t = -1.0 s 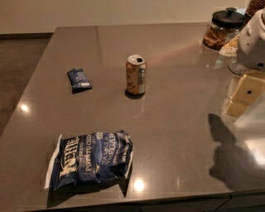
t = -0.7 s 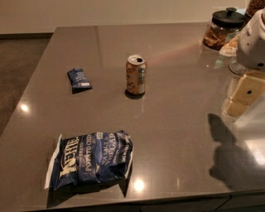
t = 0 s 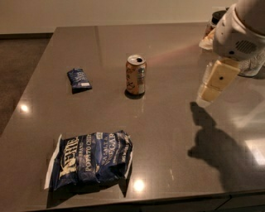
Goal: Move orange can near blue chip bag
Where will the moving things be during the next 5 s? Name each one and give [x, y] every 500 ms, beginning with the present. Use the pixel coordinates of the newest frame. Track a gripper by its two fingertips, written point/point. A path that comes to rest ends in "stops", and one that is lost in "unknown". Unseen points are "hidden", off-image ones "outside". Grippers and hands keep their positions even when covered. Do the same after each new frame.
orange can: [136, 75] [136, 75] [136, 75] [136, 75] [136, 75] [136, 75] [137, 76] [138, 79] [139, 86] [137, 96] [134, 105]
robot gripper: [202, 104]/[200, 46] [177, 96]/[180, 46] [152, 89]/[161, 46] [140, 86]/[150, 48] [130, 85]/[140, 49] [127, 80]/[132, 57] [127, 77]/[129, 61] [128, 79]/[131, 62] [129, 88]/[131, 68] [127, 99]/[128, 77] [125, 108]/[125, 85]

